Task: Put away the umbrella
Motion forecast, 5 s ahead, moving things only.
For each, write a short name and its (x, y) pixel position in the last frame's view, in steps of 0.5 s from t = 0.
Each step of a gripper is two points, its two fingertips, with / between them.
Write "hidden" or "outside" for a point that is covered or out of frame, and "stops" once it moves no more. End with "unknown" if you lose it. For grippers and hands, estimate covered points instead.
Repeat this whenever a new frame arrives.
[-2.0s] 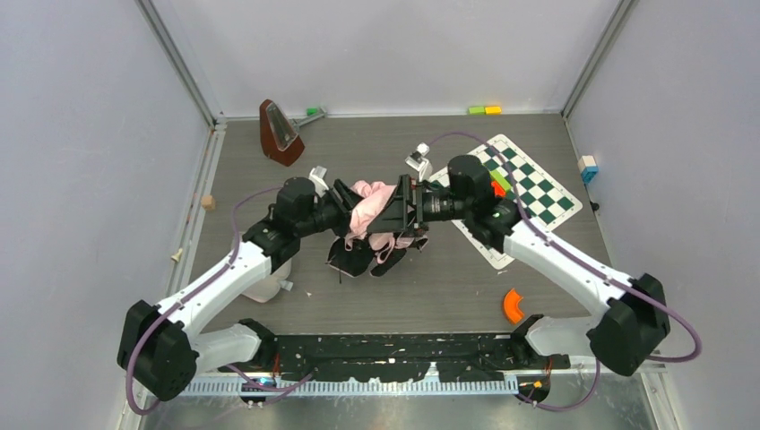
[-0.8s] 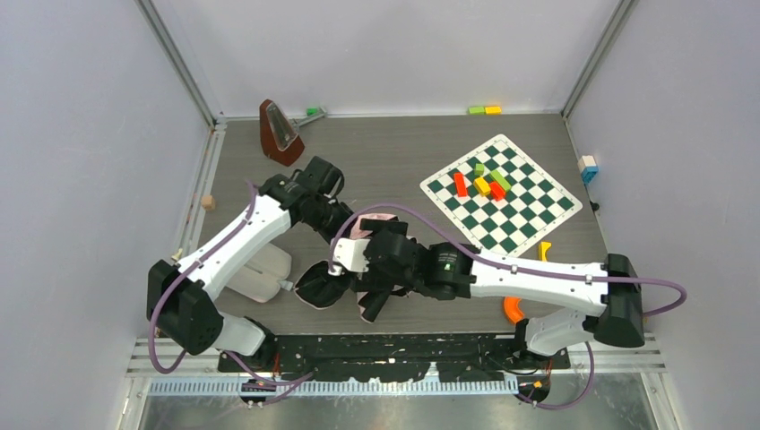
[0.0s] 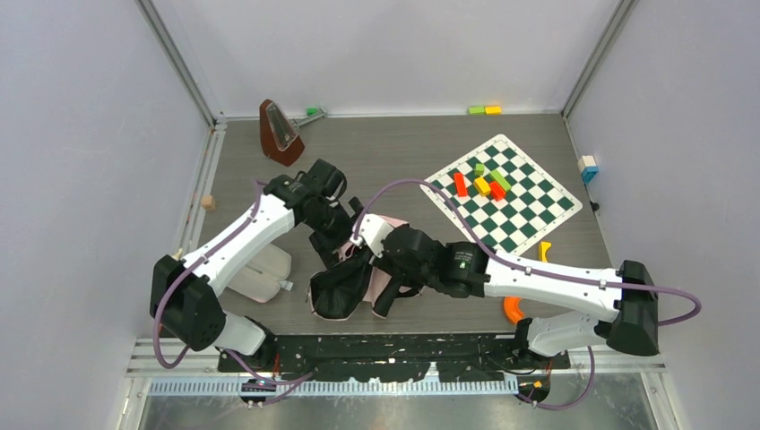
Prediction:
pink and black folding umbrella: (362, 268) (370, 272) (371, 268) (369, 268) (365, 277) (365, 284) (366, 288) (364, 285) (355, 283) (339, 271) (334, 267)
robot's left gripper: (355, 269)/(383, 242) (369, 265)/(392, 234) (371, 262)/(394, 234) (380, 241)/(385, 235) (368, 257)/(376, 251) (372, 265)/(380, 259) (378, 281)/(386, 276) (379, 278)/(388, 273) (372, 273)/(391, 263) (350, 255)/(382, 242) (339, 222)/(367, 206)
robot's right gripper: (382, 255)/(389, 242) (377, 252)/(389, 244) (378, 248)/(389, 244) (376, 250)/(386, 248) (383, 239)/(409, 227) (365, 259)/(391, 243) (364, 287)/(390, 273) (365, 283)/(389, 272) (379, 288)/(394, 282) (365, 278)/(378, 274) (365, 286)/(375, 282)

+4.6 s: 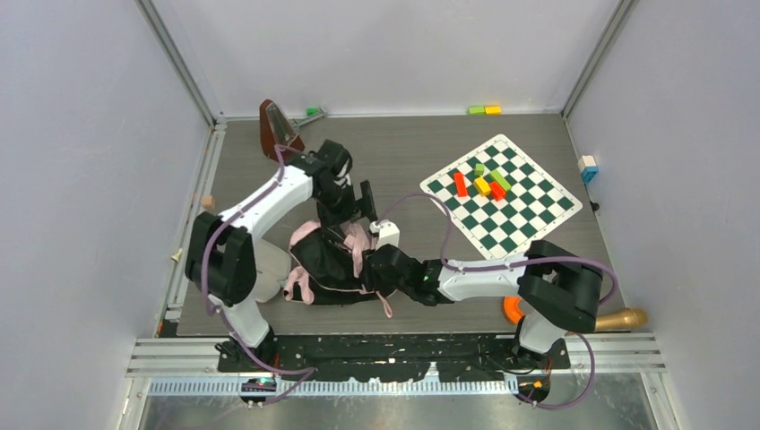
pink and black folding umbrella: (335, 266) (334, 268) (335, 269) (347, 270) (361, 270) (367, 267) (366, 264) (366, 262) (374, 265) (378, 276) (378, 286)
robot's left gripper: (347, 242)/(379, 227) (335, 225)/(364, 209) (301, 254)/(334, 243) (343, 292)/(365, 271) (353, 287)/(370, 270) (364, 284)/(377, 264) (369, 283)/(381, 261) (350, 265)/(376, 246) (326, 268)/(355, 256) (313, 257)/(341, 248) (331, 257)/(357, 243)
robot's right gripper: (366, 281)/(378, 277) (366, 286)/(375, 283) (367, 287)/(374, 284) (367, 288)/(375, 284) (382, 295)/(411, 284) (372, 294)/(402, 283) (376, 288)/(407, 280) (387, 285)/(406, 278) (398, 287)/(417, 280) stops

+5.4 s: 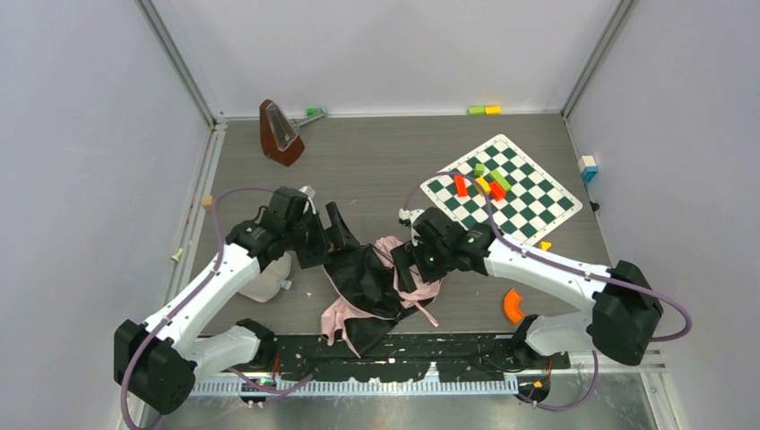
pink and black folding umbrella: (375, 289) (378, 290) (375, 297) (377, 295) (383, 293) (389, 289) (385, 290) (380, 278) (369, 272) (360, 278) (362, 280)
robot's left gripper: (330, 259)/(358, 244) (330, 271)/(353, 259) (330, 303)/(345, 296) (328, 294)/(353, 277) (343, 313)/(363, 290) (378, 286)/(392, 262) (390, 279)/(398, 257) (393, 263)/(396, 255) (367, 247)/(372, 238) (365, 255)/(371, 244) (367, 257)/(372, 245)
robot's right gripper: (401, 288)/(428, 273) (390, 270)/(419, 255) (385, 297)/(412, 280) (395, 287)/(402, 283) (396, 288)/(403, 284) (395, 294)/(401, 291) (384, 294)/(390, 293) (384, 282)/(389, 283) (373, 272)/(395, 255) (364, 289)/(388, 265) (364, 290)/(390, 266)

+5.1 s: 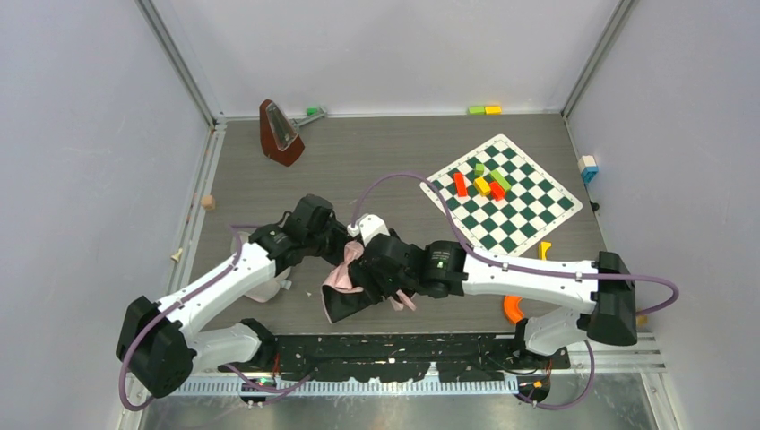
pink and black folding umbrella: (362, 280) (375, 277) (378, 274) (378, 268) (377, 252) (374, 233) (372, 211) (372, 192) (372, 184) (367, 175) (346, 191)
robot's left gripper: (367, 257)/(372, 245) (365, 279)/(379, 247) (372, 285)/(386, 252) (377, 286)/(392, 255) (381, 265)/(396, 237) (383, 246)/(396, 222) (386, 212)/(389, 197) (390, 191)/(389, 183) (389, 180)/(387, 172) (383, 163)/(381, 161) (349, 181)/(351, 174)
robot's right gripper: (367, 286)/(388, 267) (383, 281)/(397, 272) (380, 282)/(393, 275) (377, 278)/(390, 275) (373, 257)/(382, 258) (365, 236)/(368, 242) (363, 212)/(360, 218) (363, 191)/(357, 200) (364, 189)/(358, 200) (363, 185)/(355, 196) (383, 205)/(387, 221)

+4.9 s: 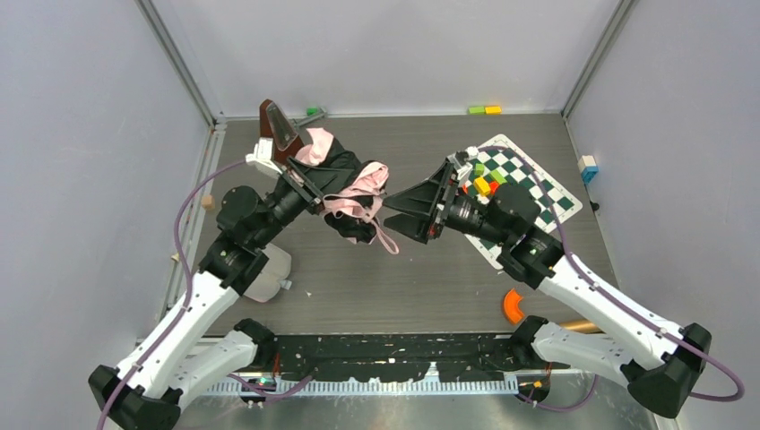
pink and black folding umbrella: (347, 186) (339, 219) (338, 230) (340, 235) (344, 237) (347, 238) (356, 238) (367, 238) (372, 240) (377, 242) (378, 237)
robot's left gripper: (352, 176)/(355, 170) (338, 222)/(340, 210) (343, 236)/(347, 223) (346, 246)/(351, 233) (349, 246)/(354, 233) (355, 249)/(361, 236) (361, 250)/(367, 236) (365, 255)/(378, 229) (368, 263)/(381, 231) (375, 260)/(386, 235) (374, 245)/(387, 221)
robot's right gripper: (383, 203)/(384, 222) (367, 247)/(394, 218) (348, 258)/(372, 220) (344, 268)/(363, 229) (351, 279)/(369, 241) (361, 270)/(375, 242) (370, 262)/(379, 248) (371, 257)/(381, 248) (371, 257)/(381, 254) (375, 257)/(382, 260) (373, 244)/(377, 250)

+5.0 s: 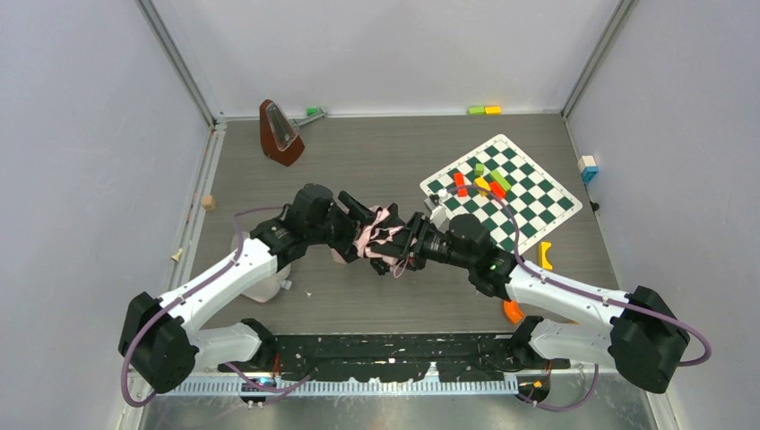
pink and black folding umbrella: (378, 239) (384, 240) (391, 258) (389, 261) (388, 263) (391, 263) (403, 263) (405, 257) (407, 249) (402, 231) (395, 202)
robot's left gripper: (375, 247)/(387, 223) (373, 242)/(381, 230) (375, 250)/(378, 245) (378, 267)/(383, 263) (390, 269)/(395, 265) (382, 277)/(408, 260) (373, 267)/(402, 250) (352, 235)/(377, 224) (358, 241)/(377, 248) (361, 219)/(374, 238) (340, 200)/(356, 225)
robot's right gripper: (373, 245)/(378, 252) (373, 222)/(392, 226) (370, 242)/(396, 226) (372, 287)/(400, 268) (380, 291)/(407, 280) (393, 281)/(405, 279) (396, 279)/(405, 281) (395, 277)/(403, 280) (403, 272)/(411, 274) (398, 258)/(407, 256) (401, 227)/(408, 219)

